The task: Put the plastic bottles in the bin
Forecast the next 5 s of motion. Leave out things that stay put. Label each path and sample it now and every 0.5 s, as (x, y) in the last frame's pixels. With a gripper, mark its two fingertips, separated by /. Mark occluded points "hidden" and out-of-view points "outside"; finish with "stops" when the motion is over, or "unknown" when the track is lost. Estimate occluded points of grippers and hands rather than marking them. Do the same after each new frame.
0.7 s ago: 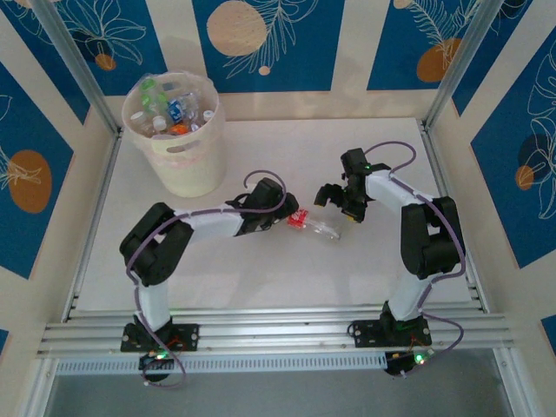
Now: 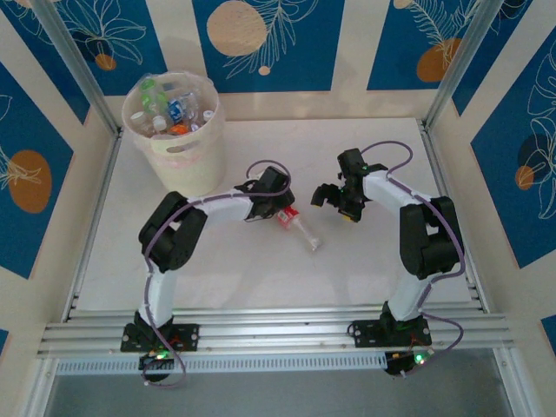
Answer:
clear plastic bottle with red label and cap: (295, 224) (292, 219) (288, 214) (290, 181) (263, 109) (181, 70) (177, 76) (177, 95) (173, 102) stops
robot's left gripper: (272, 206)/(287, 197) (270, 198)/(283, 191) (270, 192)/(284, 187) (275, 149)/(291, 146) (241, 60)/(263, 63) (151, 17)/(178, 20) (148, 39)/(173, 42) (160, 69)/(183, 72) (151, 87)/(181, 90) (147, 74)/(186, 79) (127, 53)/(171, 54)
robot's right gripper: (317, 205)/(342, 216) (317, 205)/(342, 216) (314, 203)/(340, 212) (321, 183)/(349, 192) (332, 183)/(360, 192) (331, 186)/(359, 193) stops

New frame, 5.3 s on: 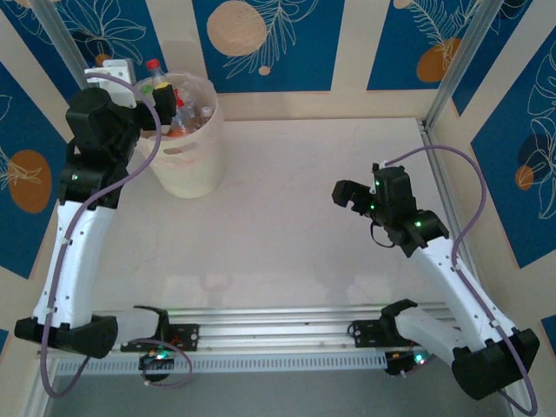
robot's left gripper: (121, 87)/(163, 86) (134, 65)/(156, 62) (152, 76)/(166, 73) (157, 79)/(170, 76) (151, 79)/(169, 75) (119, 66)/(153, 58) (112, 129)/(149, 117) (147, 213)/(178, 205) (156, 204)/(188, 205) (165, 203)/(195, 205) (169, 198)/(198, 200)
robot's right gripper: (340, 188)/(370, 197) (343, 191)/(374, 201) (344, 191)/(375, 200) (345, 190)/(375, 200) (345, 190)/(375, 200) (345, 189)/(375, 199) (358, 192)/(390, 203) (366, 201)/(400, 205) (371, 199)/(404, 202) (364, 197)/(394, 198) (350, 201)/(377, 200)

